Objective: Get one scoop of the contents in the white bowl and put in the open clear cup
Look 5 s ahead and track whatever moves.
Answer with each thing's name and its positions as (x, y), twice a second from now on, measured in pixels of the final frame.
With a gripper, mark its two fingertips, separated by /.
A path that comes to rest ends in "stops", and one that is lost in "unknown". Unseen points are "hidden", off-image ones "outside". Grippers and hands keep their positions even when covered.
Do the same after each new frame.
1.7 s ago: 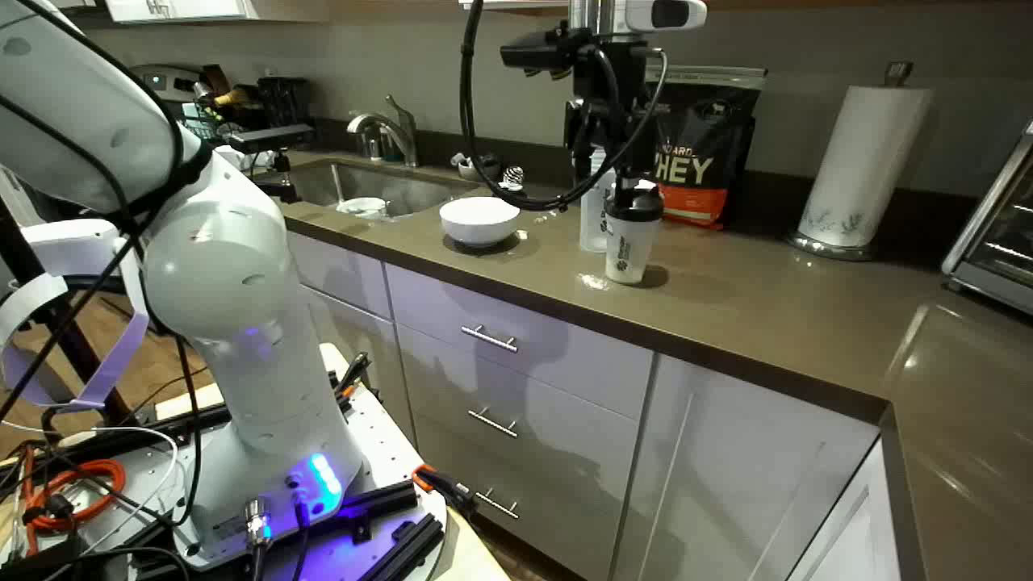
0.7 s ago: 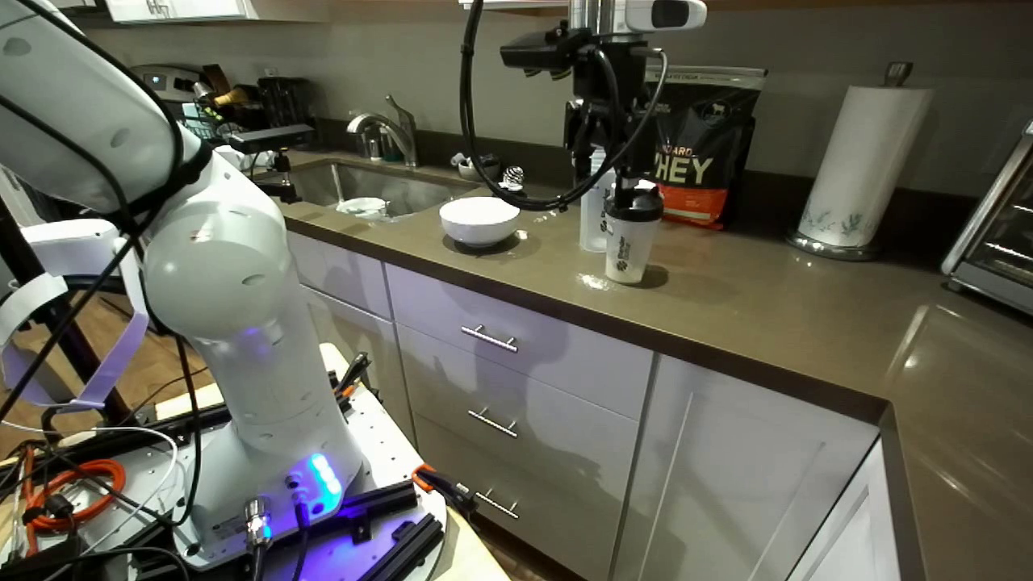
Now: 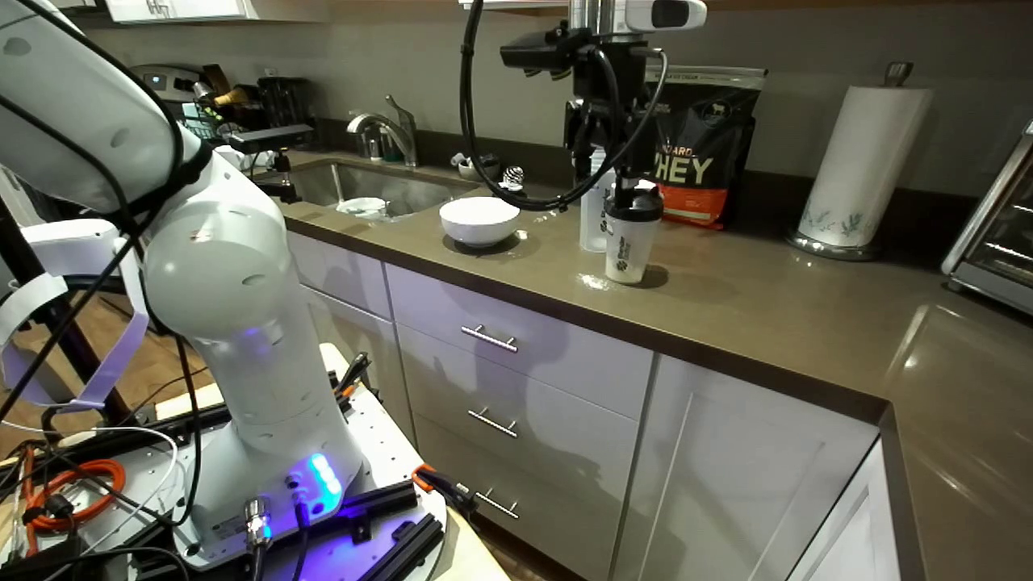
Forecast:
gripper: (622, 209)/(585, 190) (590, 218)/(556, 196) (551, 220)/(515, 197) (521, 220)/(484, 196) (510, 225)/(473, 199) (510, 226)/(474, 201) (509, 221)/(472, 197) (502, 221)/(468, 198) (490, 220)/(468, 206) stops

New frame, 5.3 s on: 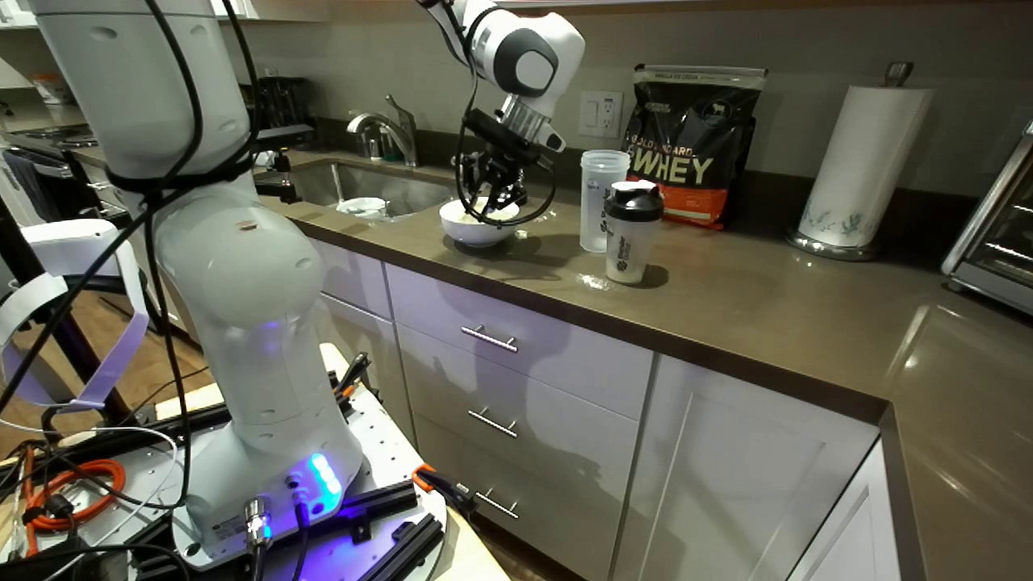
gripper: (480, 222)/(468, 214) (481, 223)/(462, 211) (487, 223)/(464, 208) (487, 221)/(474, 214) (483, 218)/(480, 217) (484, 214)/(481, 213) (486, 204)/(484, 202) (491, 209)/(488, 208) (498, 211)/(495, 211) stops

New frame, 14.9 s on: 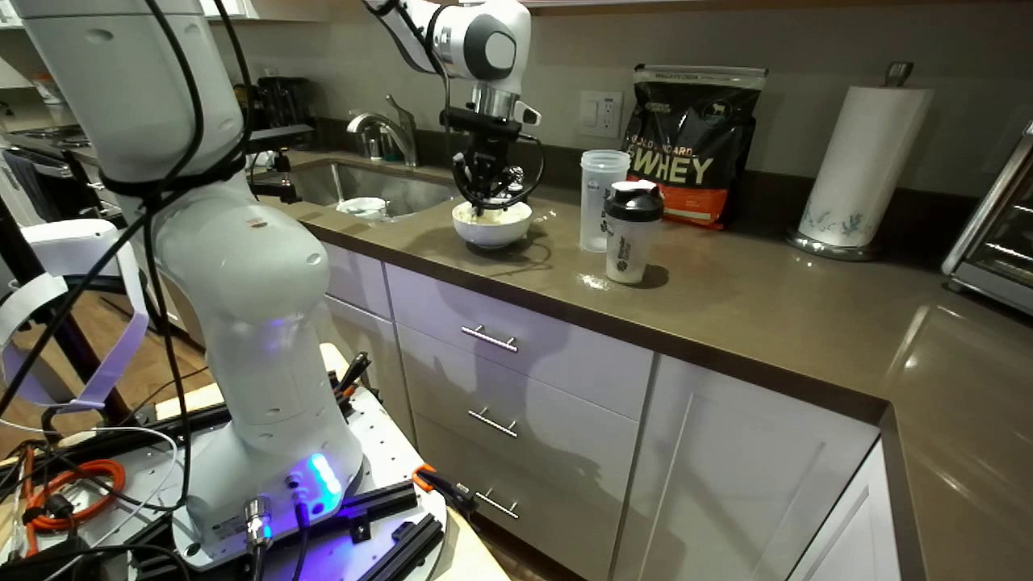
small plastic scoop: (491, 215) (494, 215) (490, 216) (488, 216) (491, 215) (498, 207) (502, 192) (506, 177) (512, 162) (519, 145) (532, 129)
gripper: (479, 216)/(475, 215) (482, 217)/(480, 216) (480, 217)/(477, 216) (475, 218)/(473, 217) (478, 216)/(475, 215) (486, 213)/(484, 212) (487, 210)/(484, 209) (491, 192)/(488, 191) (500, 173)/(497, 172) (506, 155)/(503, 153) (512, 136)/(509, 135)

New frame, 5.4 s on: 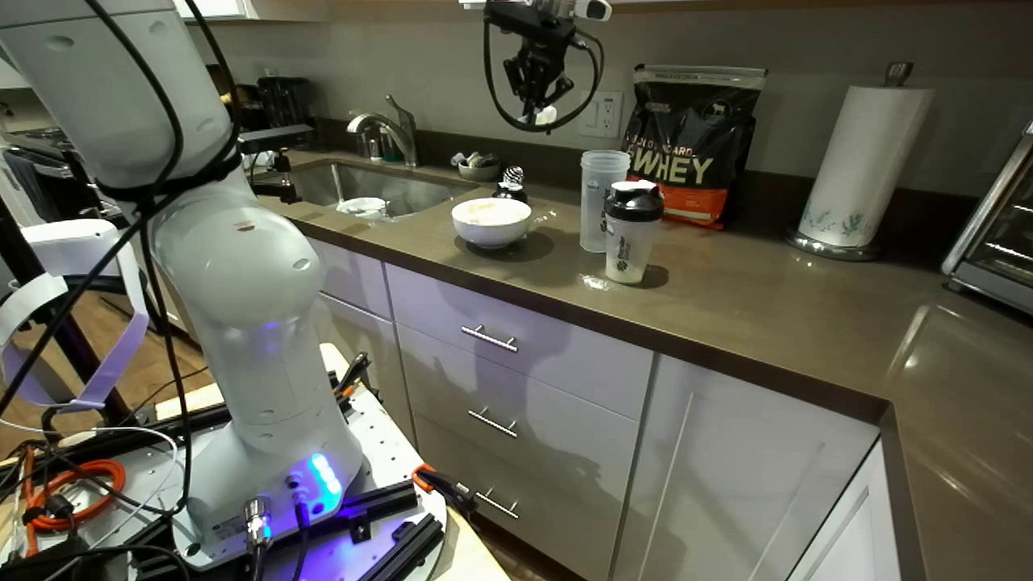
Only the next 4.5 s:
small plastic scoop: (544, 116) (562, 119) (580, 122) (598, 124) (607, 127) (616, 129) stops
gripper: (530, 126)/(527, 124) (553, 125)/(550, 124) (567, 128)/(564, 126) (583, 136)/(580, 135) (591, 141)/(588, 140) (602, 144)/(599, 143) stops

